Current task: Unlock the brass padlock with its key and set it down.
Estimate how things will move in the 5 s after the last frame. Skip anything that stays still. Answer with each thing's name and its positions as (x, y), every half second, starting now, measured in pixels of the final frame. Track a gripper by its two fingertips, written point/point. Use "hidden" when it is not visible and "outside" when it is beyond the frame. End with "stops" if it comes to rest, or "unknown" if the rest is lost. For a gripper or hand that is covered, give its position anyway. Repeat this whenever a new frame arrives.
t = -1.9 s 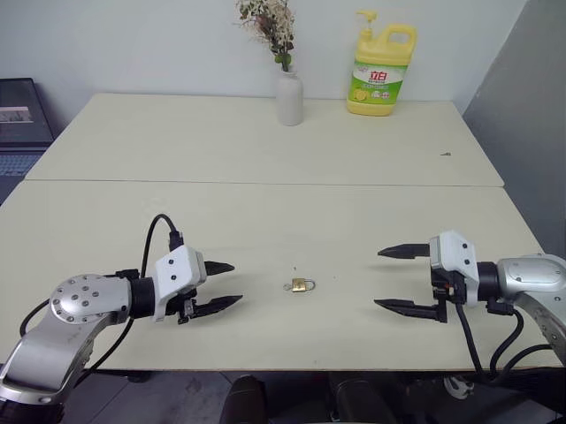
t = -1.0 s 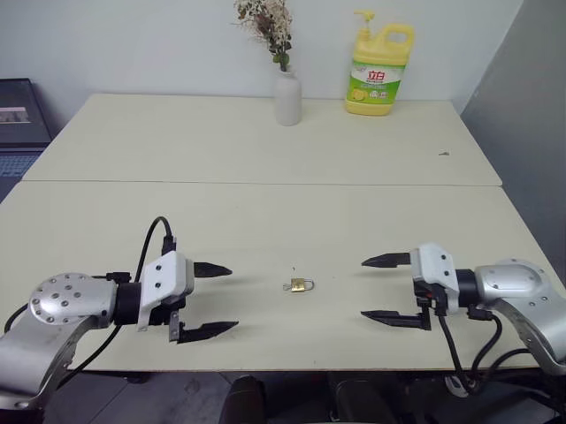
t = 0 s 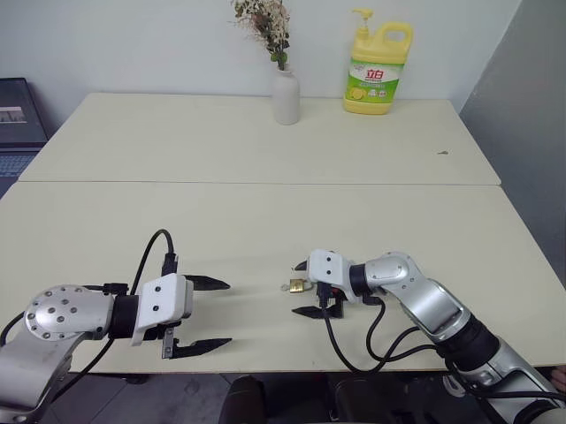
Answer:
brass padlock: (301, 285) (300, 288) (338, 265) (357, 217) (344, 218) (338, 220) stops
small silver key: (287, 287) (286, 289) (324, 265) (344, 216) (328, 218) (322, 220) stops
left gripper: (231, 286)/(233, 339) (234, 282)/(236, 334) (250, 255)/(261, 300) (279, 221)/(290, 258) (306, 200)/(319, 234) (316, 204)/(326, 233) (323, 217)/(325, 221) (323, 218)/(325, 222) (324, 218)/(325, 222) (321, 212)/(326, 225) (315, 203)/(326, 231)
right gripper: (294, 269)/(291, 310) (291, 281)/(291, 295) (330, 258)/(329, 270) (351, 209)/(351, 223) (337, 209)/(336, 225) (331, 211)/(330, 227) stops

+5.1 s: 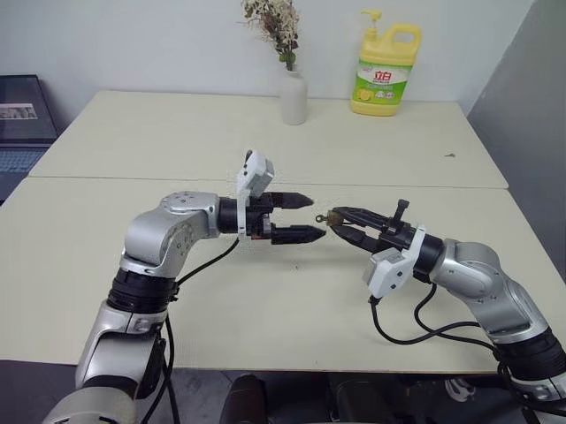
brass padlock: (339, 218) (338, 218) (337, 218) (338, 219) (338, 219) (342, 224) (342, 231) (339, 238) (339, 242) (337, 245) (336, 245)
left gripper: (314, 201)/(326, 232) (322, 200)/(335, 226) (339, 215)/(342, 221) (336, 215)/(340, 221) (334, 215)/(337, 222) (335, 219)/(338, 227) (336, 226)/(339, 235) (334, 232)/(337, 242) (333, 235)/(336, 245) stops
right gripper: (332, 208)/(330, 226) (332, 210)/(331, 229) (331, 208)/(329, 227) (346, 217)/(344, 232) (361, 225)/(358, 237) (350, 230)/(349, 234) (349, 226)/(349, 230) (351, 232)/(351, 235) (353, 234)/(353, 237) (357, 230)/(357, 232) (346, 243)/(346, 246)

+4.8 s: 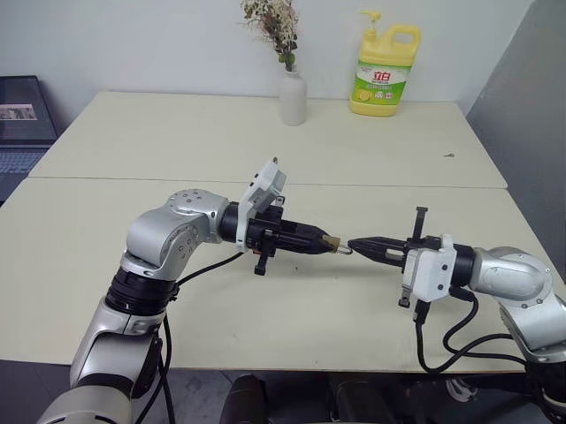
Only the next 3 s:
brass padlock: (336, 245) (335, 247) (332, 249) (328, 256) (324, 265) (320, 265) (318, 263)
left gripper: (331, 238)/(333, 248) (331, 239)/(333, 250) (327, 241)/(331, 251) (323, 248)/(327, 257) (320, 260)/(324, 266) (316, 254)/(323, 264) (285, 241)/(293, 262)
right gripper: (348, 241)/(348, 245) (344, 246)/(344, 249) (352, 252)/(352, 256) (360, 257)/(358, 280) (359, 260)/(354, 312) (359, 265)/(355, 316) (366, 261)/(359, 309)

